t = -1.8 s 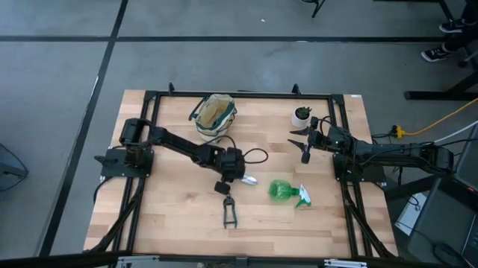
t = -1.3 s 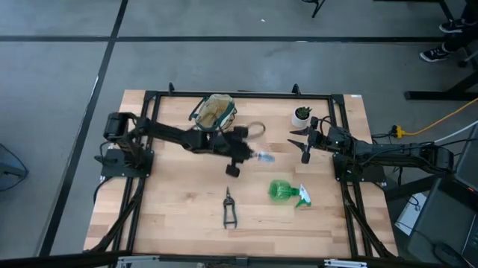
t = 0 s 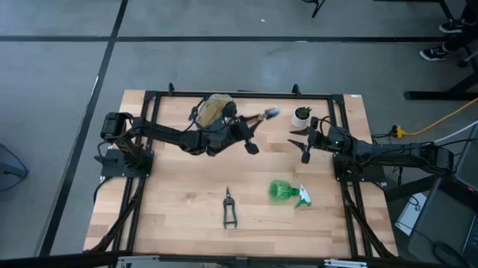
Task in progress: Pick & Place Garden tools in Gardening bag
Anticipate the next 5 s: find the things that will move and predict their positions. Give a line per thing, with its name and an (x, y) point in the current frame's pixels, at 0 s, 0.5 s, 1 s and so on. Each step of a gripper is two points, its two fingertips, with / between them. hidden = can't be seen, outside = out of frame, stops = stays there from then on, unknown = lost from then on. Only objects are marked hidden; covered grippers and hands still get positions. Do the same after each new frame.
garden trowel: (262, 117) (253, 100) (246, 94) (240, 96) (233, 98) (224, 97) (220, 98) (220, 101) (221, 105) hidden hidden
robot's left gripper: (260, 115)/(262, 118) (250, 96)/(252, 99) (241, 96)/(243, 98) (233, 94)/(235, 96) (227, 97)/(229, 99) (217, 98)/(219, 100) (212, 101)/(215, 103) (214, 104)/(217, 106) (214, 103)/(217, 106) (216, 103)/(220, 107) (232, 131)/(235, 137)

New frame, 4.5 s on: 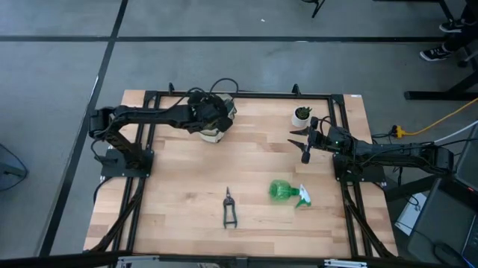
green pruning shears: (229, 209) (229, 209) (229, 209) (229, 209) (229, 209) (229, 209) (229, 209) (230, 208) (233, 200) (236, 192) (241, 179)
robot's left gripper: (216, 103)/(220, 107) (232, 131)/(235, 137) (234, 169)/(233, 175) (224, 200)/(221, 204) (225, 209)/(222, 211) (228, 214)/(224, 216) (229, 215)/(225, 218) (230, 215)/(223, 219) (229, 214)/(222, 217) (228, 209)/(227, 210) (247, 184)/(247, 185)

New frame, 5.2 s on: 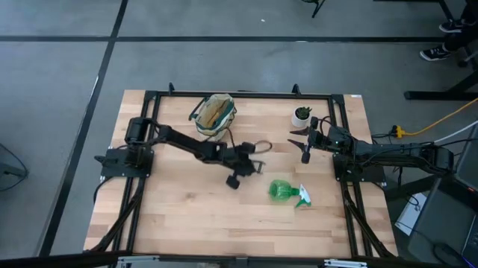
green pruning shears: (248, 165) (252, 154) (252, 137) (249, 130) (247, 123) (243, 115) (231, 104) (223, 98) (232, 112) (228, 106) (225, 101)
robot's left gripper: (255, 171)/(254, 172) (260, 158)/(260, 160) (262, 140)/(262, 141) (258, 125)/(259, 127) (255, 120)/(256, 122) (252, 116)/(253, 117) (240, 99)/(241, 100) (226, 91)/(227, 92) (240, 114)/(240, 116) (241, 122)/(241, 123) (232, 101)/(233, 102)

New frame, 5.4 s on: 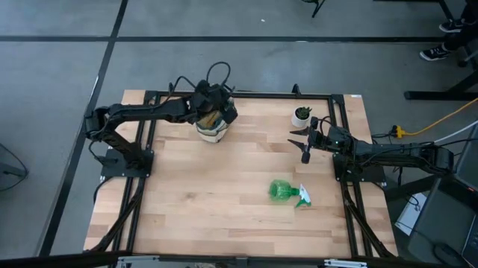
green pruning shears: (222, 97) (222, 100) (223, 103) hidden hidden hidden (222, 111) stops
robot's left gripper: (229, 95)/(230, 96) (227, 104)/(228, 105) (226, 104)/(227, 105) (226, 104)/(229, 107) (229, 103)/(233, 108) (248, 128)/(250, 133) (255, 153)/(255, 159) (254, 164)/(254, 171) (257, 162)/(257, 168) stops
robot's right gripper: (288, 140)/(290, 133) (288, 140)/(290, 133) (288, 140)/(290, 133) (288, 140)/(290, 133) (288, 140)/(290, 133) (288, 140)/(290, 133) (288, 140)/(290, 133) (288, 140)/(290, 133) (288, 140)/(290, 133) (287, 137)/(288, 130) (305, 169)/(301, 162)

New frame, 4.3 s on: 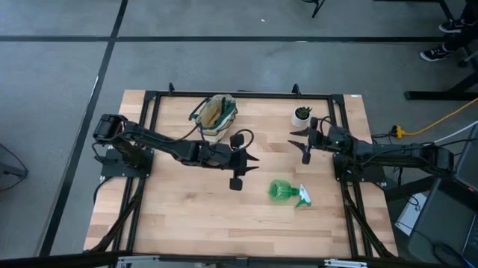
robot's left gripper: (259, 160)/(258, 166) (258, 160)/(258, 166) (258, 160)/(258, 166) (258, 160)/(258, 166) (258, 160)/(258, 166) (257, 162)/(257, 168) (253, 164)/(253, 170) (239, 159)/(239, 165) stops
robot's right gripper: (288, 141)/(290, 134) (294, 146)/(294, 138) (314, 185)/(308, 178) (302, 184)/(298, 176) (312, 191)/(310, 184) (311, 193)/(309, 186) (304, 187)/(302, 180) (288, 190)/(286, 182) (267, 191)/(266, 183) (293, 195)/(292, 187) (287, 196)/(287, 189)

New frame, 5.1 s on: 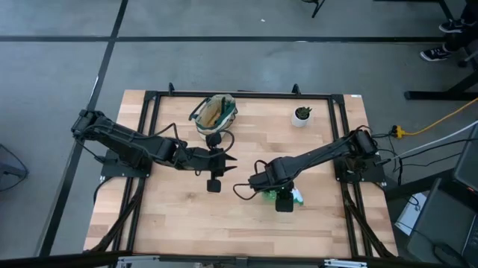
green spray bottle: (282, 193) (282, 194) (263, 189) (250, 185) (243, 183) stops
robot's left gripper: (236, 160)/(236, 166) (236, 160)/(236, 166) (236, 158)/(236, 164) (223, 141)/(225, 146) (220, 150)/(221, 156) (222, 166)/(222, 172) (225, 167)/(224, 173) (225, 165)/(225, 172) (229, 166)/(228, 172) stops
robot's right gripper: (287, 196)/(287, 189) (290, 195)/(290, 187) (267, 187)/(268, 181) (250, 179)/(250, 173) (270, 193)/(268, 186) (278, 188)/(278, 179) (295, 179)/(294, 170) (296, 172)/(295, 164) (278, 167)/(277, 158) (281, 171)/(279, 163) (288, 164)/(288, 156)

